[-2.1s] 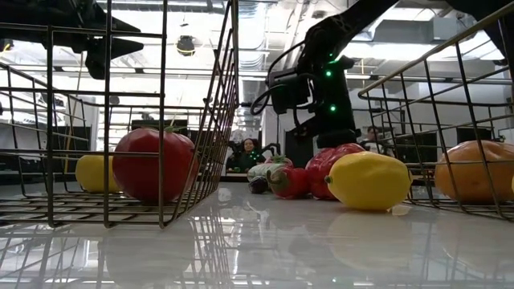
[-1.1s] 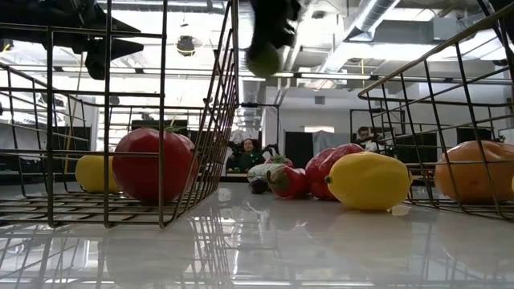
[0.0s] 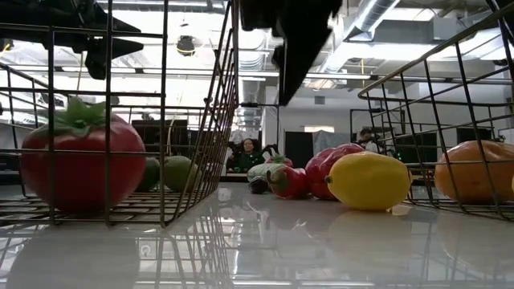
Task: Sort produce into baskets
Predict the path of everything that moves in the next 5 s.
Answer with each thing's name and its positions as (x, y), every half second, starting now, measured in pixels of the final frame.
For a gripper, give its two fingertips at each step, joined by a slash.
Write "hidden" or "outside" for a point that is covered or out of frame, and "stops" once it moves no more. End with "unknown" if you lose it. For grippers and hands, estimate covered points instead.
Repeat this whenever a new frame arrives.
long red chili pepper: (292, 182) (292, 182) (292, 182) (293, 182) (301, 179) (309, 177) (308, 181) (313, 181) (317, 181) stops
red bell pepper: (337, 172) (337, 172) (337, 172) (337, 172) (342, 171) (350, 171) stops
robot's right gripper: (286, 99)/(282, 109) (274, 158)/(265, 154) (267, 172)/(260, 167) (264, 173)/(262, 171) (266, 174)/(266, 174) (280, 138)/(280, 138) (280, 137)/(276, 136) (280, 168)/(275, 164) (282, 183)/(279, 180) (283, 182)/(283, 182) (283, 137)/(283, 137)

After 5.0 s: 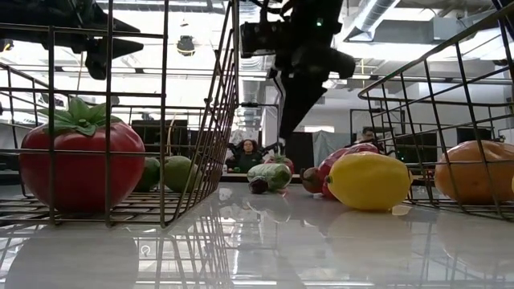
long red chili pepper: (320, 181) (320, 181) (320, 181) (329, 181) (333, 180) (328, 180) (325, 182) (331, 182) (341, 181) (346, 181) (350, 180)
red bell pepper: (349, 171) (349, 171) (349, 171) (362, 171) (374, 172) stops
robot's right gripper: (283, 137)/(283, 137) (303, 172)/(295, 166) (303, 172)/(298, 169) (310, 185)/(309, 184) (309, 181)/(309, 181) (302, 151)/(301, 151) (282, 157)/(278, 154) (293, 183)/(290, 180) (293, 179)/(293, 179) (298, 176)/(295, 173) (312, 185)/(311, 184)

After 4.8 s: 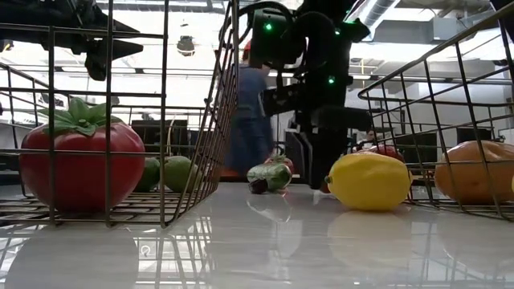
long red chili pepper: (349, 181) (353, 180) (339, 144) (365, 105) (397, 52) (464, 179) (472, 185) (475, 187) (475, 187) (484, 187) (485, 187)
yellow lemon: (369, 181) (369, 181) (369, 181) (369, 181) (369, 181) (369, 181) (369, 181) (369, 181) (369, 181) (421, 179) (420, 181)
round orange produce: (479, 172) (479, 172) (479, 172) (479, 172) (479, 172) (488, 169) (493, 171) (495, 171) (495, 171) (504, 171) (504, 171)
robot's right gripper: (314, 187)/(309, 183) (314, 185)/(314, 185) (298, 139)/(298, 139) (329, 101)/(329, 101) (349, 45)/(348, 46) (381, 45)/(371, 53) (301, 53)/(299, 67) (328, 85)/(317, 103) (331, 136)/(318, 144) (395, 198)/(368, 189) (344, 171)/(326, 163)

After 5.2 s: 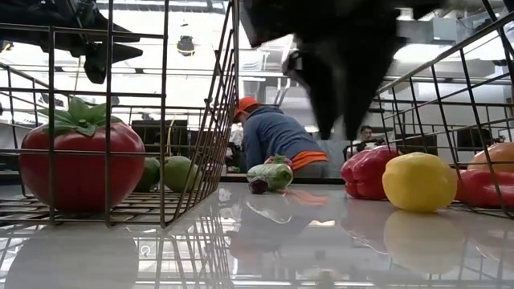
large red tomato: (83, 162) (83, 162) (83, 162) (76, 162) (50, 162) (45, 161) (45, 161) (45, 161) (45, 161) (45, 161) (53, 162)
red bell pepper: (373, 173) (373, 173) (373, 173) (373, 173) (369, 173) (369, 173) (368, 173) (366, 173) (365, 173) (360, 174) (349, 174)
yellow lemon: (419, 182) (419, 182) (419, 182) (398, 180) (384, 180) (391, 179) (404, 179) (404, 179) (405, 179) (408, 178) (401, 179)
wire basket: (112, 128) (112, 128) (112, 128) (111, 129) (106, 129) (104, 129) (104, 129) (104, 129) (104, 129) (104, 129) (100, 129)
wire basket: (461, 132) (461, 132) (467, 133) (468, 134) (469, 135) (474, 135) (480, 136) stops
robot's right gripper: (350, 141)/(327, 139) (412, 154)/(365, 153) (423, 169)/(351, 161) (392, 184)/(333, 165) (341, 165)/(309, 145) (386, 153)/(352, 146) (417, 194)/(377, 181) (410, 189)/(376, 177) (392, 184)/(379, 180) (386, 175)/(386, 175) (364, 175)/(358, 172)

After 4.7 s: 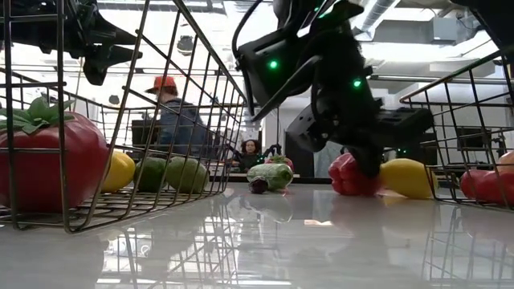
light green fruit: (186, 175) (171, 173) (164, 174) (158, 174) (153, 174) stops
large red tomato: (45, 161) (58, 162) (60, 162) (63, 163) stops
red bell pepper: (356, 174) (345, 173) (355, 172) (365, 170) (373, 168) (374, 168) (373, 169) (373, 169) stops
dark green lime: (151, 174) (134, 173) (128, 173) (122, 173) (116, 173) stops
wire basket: (104, 129) (96, 128) (95, 128) stops
robot's right gripper: (375, 172)/(374, 171) (353, 161)/(345, 157) (338, 152)/(326, 145) (333, 157)/(327, 152) (367, 183)/(356, 175) (356, 150)/(348, 144) (368, 131)/(369, 129) (375, 153)/(374, 146) (379, 167)/(375, 154) (373, 169)/(371, 157) (372, 165)/(369, 155)

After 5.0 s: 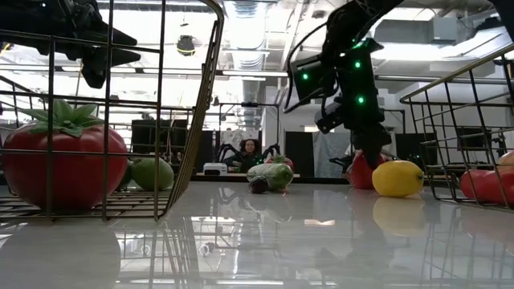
red bell pepper: (369, 169) (369, 159) (379, 96) (412, 35) (446, 28) (474, 89) (502, 151) (510, 163) stops
green cucumber: (269, 177) (269, 177) (269, 177) (269, 177) (269, 177) (269, 177) (269, 177) (265, 176) (260, 176) (249, 175) (239, 175)
small dark purple vegetable: (258, 185) (258, 185) (258, 185) (258, 185) (258, 185) (258, 185) (258, 185) (257, 185) (256, 185) (248, 185) (240, 185)
robot's left gripper: (140, 57)/(138, 44) (140, 57)/(138, 45) (140, 59)/(138, 46) (141, 59)/(139, 47) (142, 56)/(140, 43) (142, 33)/(139, 19) (143, 21)/(140, 8) (139, 18)/(139, 8) (140, 22)/(140, 12) (142, 20)/(140, 8) (143, 24)/(141, 12)
robot's right gripper: (372, 165)/(369, 155) (373, 147)/(370, 139) (387, 84)/(383, 81) (431, 8)/(422, 24) outside/(454, 13) (491, 20)/(477, 38) (448, 38)/(449, 55) (312, 65)/(325, 74) (271, 152)/(285, 154) (263, 174)/(277, 174) (264, 159)/(274, 159)

